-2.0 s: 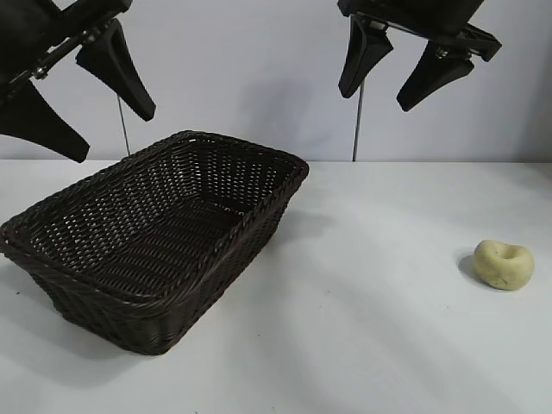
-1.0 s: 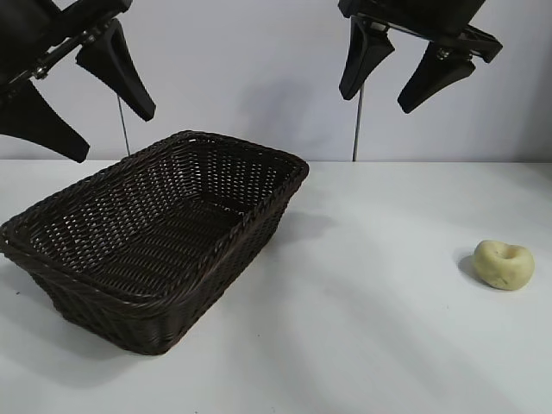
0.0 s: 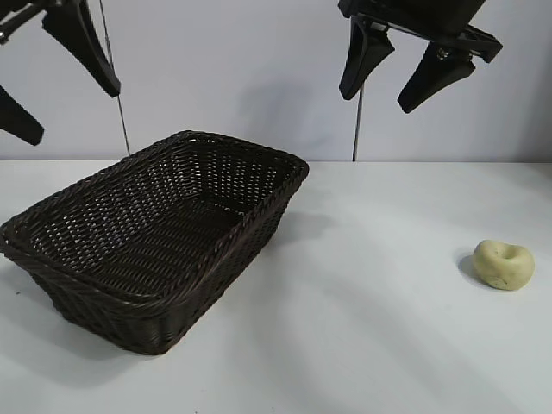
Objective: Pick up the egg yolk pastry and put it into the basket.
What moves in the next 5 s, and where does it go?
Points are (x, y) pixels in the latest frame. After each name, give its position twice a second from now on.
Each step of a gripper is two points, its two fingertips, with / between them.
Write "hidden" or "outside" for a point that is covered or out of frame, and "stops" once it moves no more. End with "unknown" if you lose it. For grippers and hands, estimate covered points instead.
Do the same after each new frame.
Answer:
dark wicker basket: (155, 239) (155, 239) (155, 239) (155, 239) (155, 239) (166, 241) (189, 237) (228, 199) (256, 232) (273, 238) (277, 246)
robot's left gripper: (58, 147)/(111, 117) outside/(41, 136) outside/(21, 231) outside/(56, 258) (27, 349)/(78, 303) (53, 326)/(62, 317) (68, 304)/(78, 295) (95, 240)/(105, 233) (116, 240)/(126, 236) (155, 221)/(163, 219) (163, 232)/(171, 230)

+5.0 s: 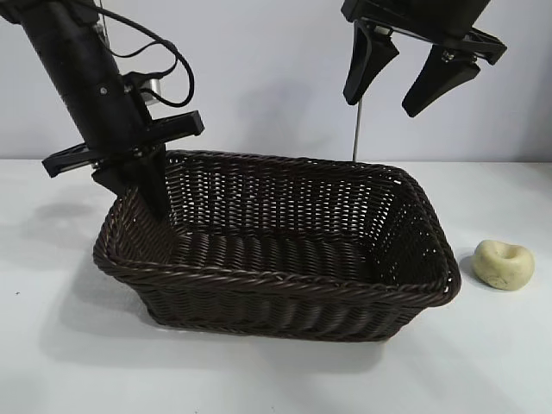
robot's left gripper: (163, 230)/(171, 228) (164, 244)/(174, 241) (146, 240)/(186, 231) (121, 186)/(165, 177) (101, 112)/(148, 100) (134, 140)/(178, 119) (146, 139)/(189, 116) stops
robot's right gripper: (355, 114)/(394, 123) (355, 114)/(394, 123) (355, 114)/(394, 123) (355, 114)/(394, 123) (356, 116)/(396, 125) (357, 117)/(396, 126) (357, 117)/(396, 126) (360, 120)/(399, 129) (450, 131)/(492, 139) (490, 135)/(534, 144) (523, 210)/outside

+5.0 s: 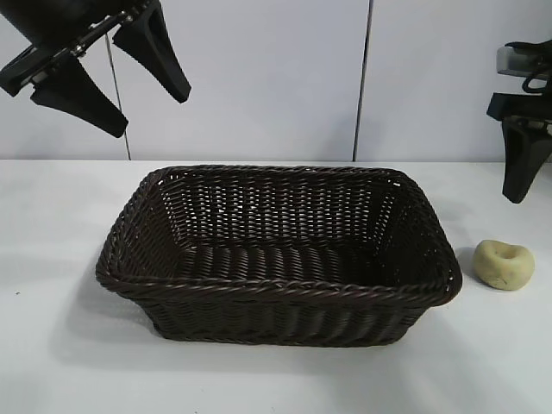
yellow egg yolk pastry: (503, 265) (503, 265) (500, 267) (511, 241) (521, 210) (525, 135) (492, 127) (444, 132) (368, 141) (335, 186) (307, 249)
robot's right gripper: (525, 213)/outside (513, 245)/outside (501, 294)/(544, 300) (514, 289)/(525, 290) (527, 235)/(537, 236) (529, 157)/(539, 159) (489, 145)/(499, 149) (459, 149)/(468, 153) (365, 161)/(374, 163) (319, 211)/(328, 213) (299, 268)/(312, 269)

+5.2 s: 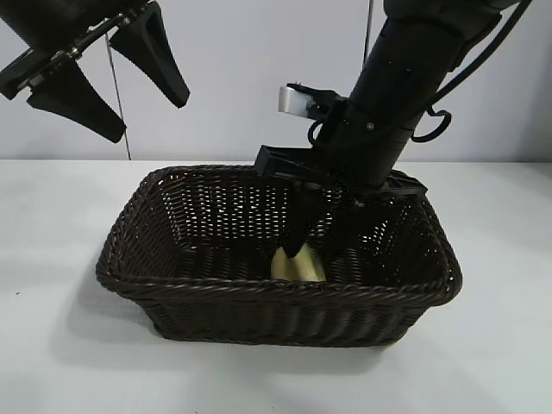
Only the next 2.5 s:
robot's right gripper: (292, 266)/(318, 269) (268, 221)/(312, 228) (303, 168)/(345, 179) (356, 135)/(398, 145) (402, 119)/(446, 131) (403, 119)/(446, 131)

